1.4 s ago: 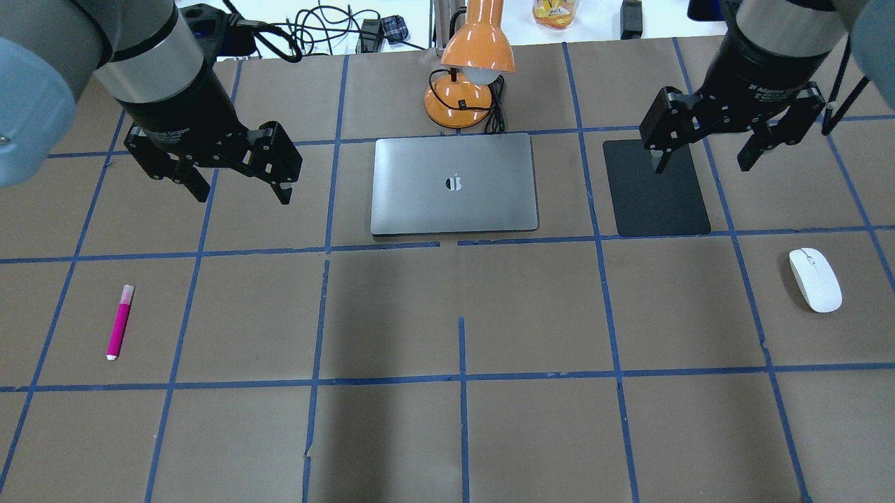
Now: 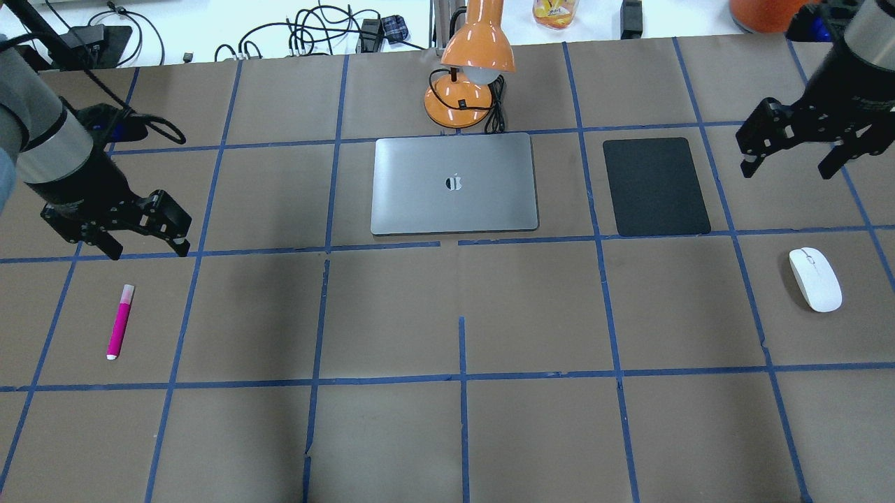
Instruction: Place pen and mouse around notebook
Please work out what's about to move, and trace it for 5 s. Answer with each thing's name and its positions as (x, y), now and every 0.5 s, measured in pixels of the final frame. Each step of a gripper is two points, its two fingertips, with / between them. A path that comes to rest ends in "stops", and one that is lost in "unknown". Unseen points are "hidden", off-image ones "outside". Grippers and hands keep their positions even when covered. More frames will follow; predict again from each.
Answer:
pink pen: (120, 321) (120, 321) (120, 321) (120, 321) (120, 321) (121, 322) (123, 315) (124, 300) (212, 270) (326, 258) (402, 279)
white computer mouse: (815, 279) (815, 279) (815, 279) (815, 279) (815, 279) (816, 280) (818, 279) (819, 277) (784, 235) (712, 190) (680, 179)
robot's left gripper: (121, 260)/(182, 257) (94, 293)/(146, 298) (90, 313)/(138, 318) (99, 318)/(143, 320) (113, 321)/(139, 323) (118, 323)/(132, 324) (112, 323)/(121, 322) (131, 296)/(141, 293) (208, 272)/(216, 266) (320, 264)/(325, 256) (415, 285)/(417, 277)
robot's right gripper: (752, 174)/(823, 175) (798, 209)/(856, 203) (789, 244)/(842, 237) (790, 264)/(841, 259) (788, 269)/(838, 264) (790, 271)/(831, 267) (793, 272)/(826, 269) (796, 266)/(829, 263) (762, 228)/(795, 224) (693, 183)/(726, 180) (656, 161)/(688, 163)

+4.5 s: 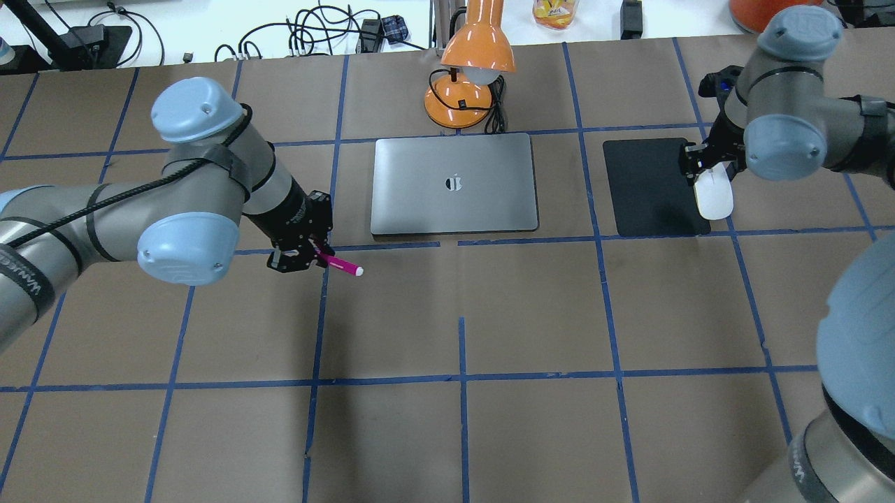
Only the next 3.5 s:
pink pen: (326, 258) (402, 279) (455, 298) (460, 308) stops
white computer mouse: (712, 190) (680, 179) (657, 174) (652, 177) stops
robot's left gripper: (320, 264)/(325, 256) (415, 285)/(417, 277) (460, 309)/(460, 300) (461, 313)/(461, 305) (456, 318)/(459, 287) (415, 292)/(442, 248) (311, 243)/(371, 215) (253, 190)/(324, 180)
robot's right gripper: (693, 183)/(726, 180) (656, 161)/(688, 163) (635, 167)/(666, 168) (630, 167)/(673, 168) (640, 156)/(691, 158) (663, 160)/(725, 162) (656, 174)/(728, 177) (636, 177)/(711, 179)

